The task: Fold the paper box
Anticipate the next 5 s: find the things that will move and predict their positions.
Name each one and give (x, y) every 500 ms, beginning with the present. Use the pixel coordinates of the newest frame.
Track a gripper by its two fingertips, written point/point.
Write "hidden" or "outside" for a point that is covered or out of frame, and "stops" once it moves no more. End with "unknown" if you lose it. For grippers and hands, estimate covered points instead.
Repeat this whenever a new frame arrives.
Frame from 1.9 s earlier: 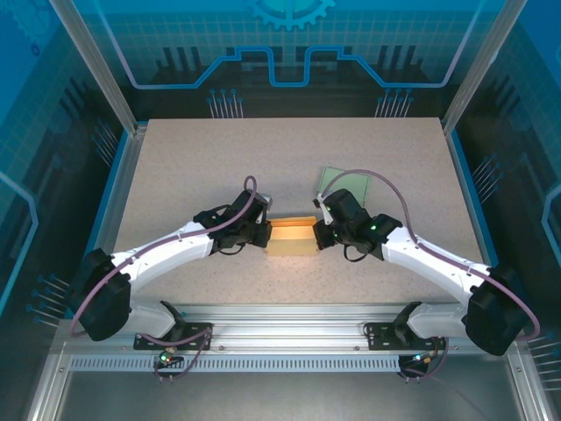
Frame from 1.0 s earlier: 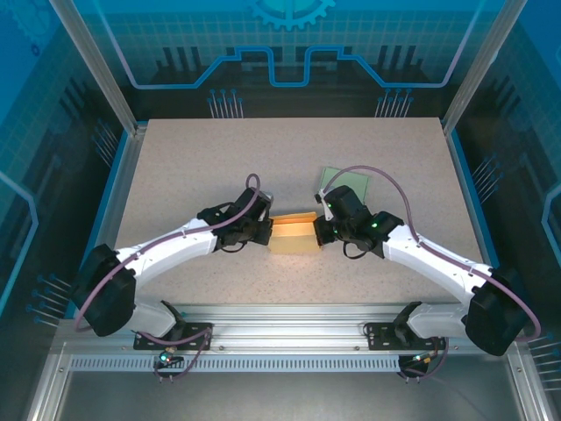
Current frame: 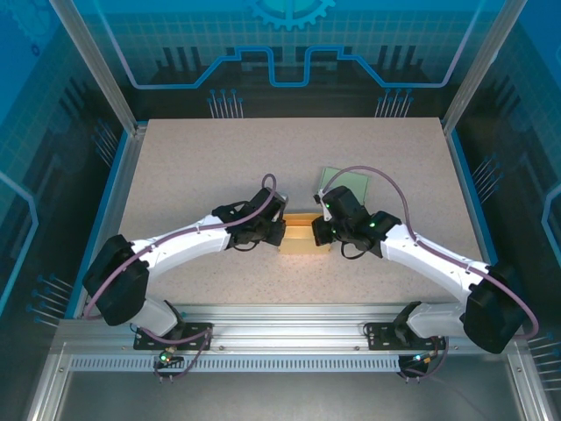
robot's right gripper: (316, 227)/(316, 226) (336, 217)/(339, 216) (333, 227)/(342, 225) (334, 223)/(334, 223) (334, 225)/(334, 225) (330, 224)/(330, 224) (330, 226)/(330, 225) (324, 226)/(341, 220) (329, 225)/(341, 222) (330, 225)/(336, 223) (331, 225)/(332, 225)

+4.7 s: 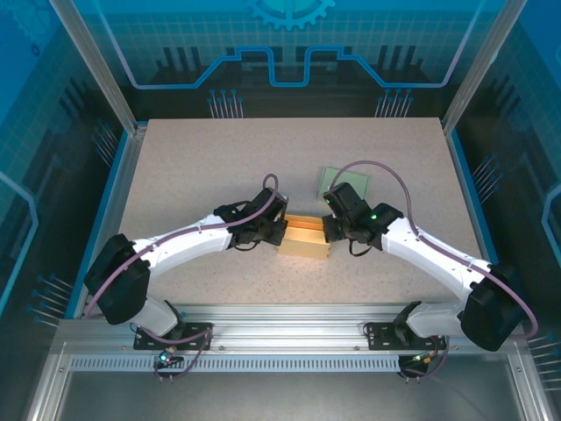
yellow-orange paper box: (304, 237) (305, 237) (306, 236) (306, 236) (306, 237) (306, 237) (305, 239) (303, 241) (302, 242) (300, 244) (299, 248)
robot's left gripper: (277, 230)/(278, 230) (278, 229)/(278, 230) (278, 229)/(279, 229) (278, 229)/(279, 229) (278, 229)/(278, 229) (278, 229)/(279, 229) (271, 229)/(280, 232) (274, 230)/(289, 235) (265, 223)/(287, 228) (266, 215)/(288, 215) (266, 232)/(284, 231)
robot's right gripper: (332, 225)/(332, 225) (331, 225)/(332, 225) (330, 223)/(331, 223) (330, 226)/(331, 226) (331, 225)/(331, 225) (331, 228)/(331, 228) (331, 227)/(331, 227) (329, 228)/(330, 227) (329, 228)/(330, 228) (327, 233)/(328, 233) (327, 238)/(327, 238)

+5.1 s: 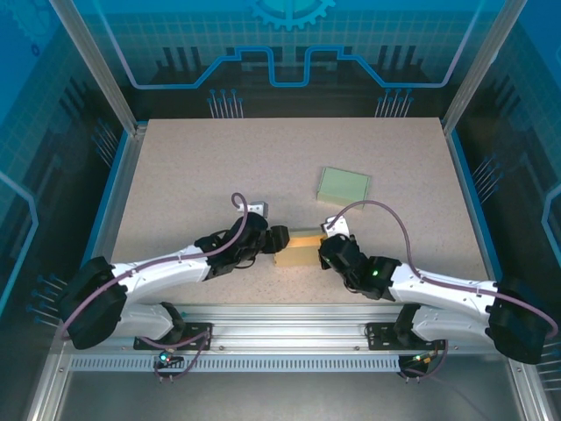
yellow-orange paper box: (299, 248) (301, 249) (303, 249) (304, 249) (304, 248) (305, 248) (306, 247) (306, 244) (301, 229) (295, 214) (290, 202)
robot's left gripper: (267, 234)/(285, 233) (270, 238)/(285, 237) (274, 239)/(289, 238) (274, 239)/(289, 237) (267, 243)/(284, 244) (275, 245)/(285, 246) (268, 237)/(291, 251) (294, 227)/(305, 257) (298, 239)/(301, 254) (284, 219)/(285, 229) (280, 198)/(283, 213)
robot's right gripper: (327, 238)/(328, 237) (321, 245)/(338, 239) (322, 235)/(342, 232) (321, 236)/(331, 236) (322, 235)/(330, 236) (323, 234)/(331, 234) (325, 234)/(333, 235) (325, 234)/(333, 235) (326, 236)/(335, 236) (331, 232)/(359, 233) (336, 236)/(367, 237)

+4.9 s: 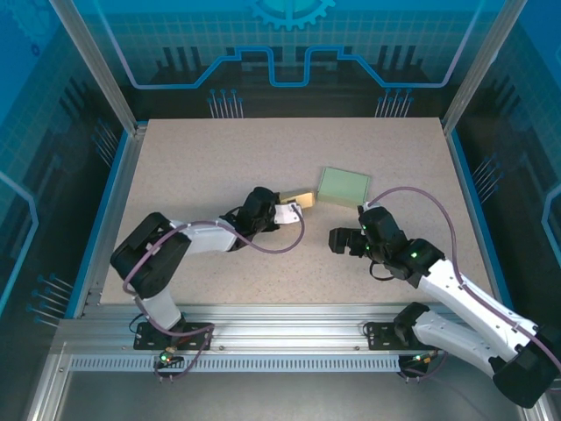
robot's left gripper: (279, 200)/(282, 211) (271, 198)/(276, 227) (228, 186)/(253, 208) (187, 208)/(220, 214) (198, 210)/(229, 217) (188, 200)/(218, 202) (190, 201)/(219, 204) (188, 200)/(218, 203) (192, 200)/(222, 205) (190, 198)/(218, 201) (188, 194)/(216, 196)
robot's right gripper: (335, 235)/(366, 236) (337, 235)/(368, 235) (345, 228)/(378, 228) (357, 213)/(390, 208) (364, 209)/(397, 203) (361, 210)/(392, 204) (361, 202)/(391, 196) (364, 197)/(393, 193) stops

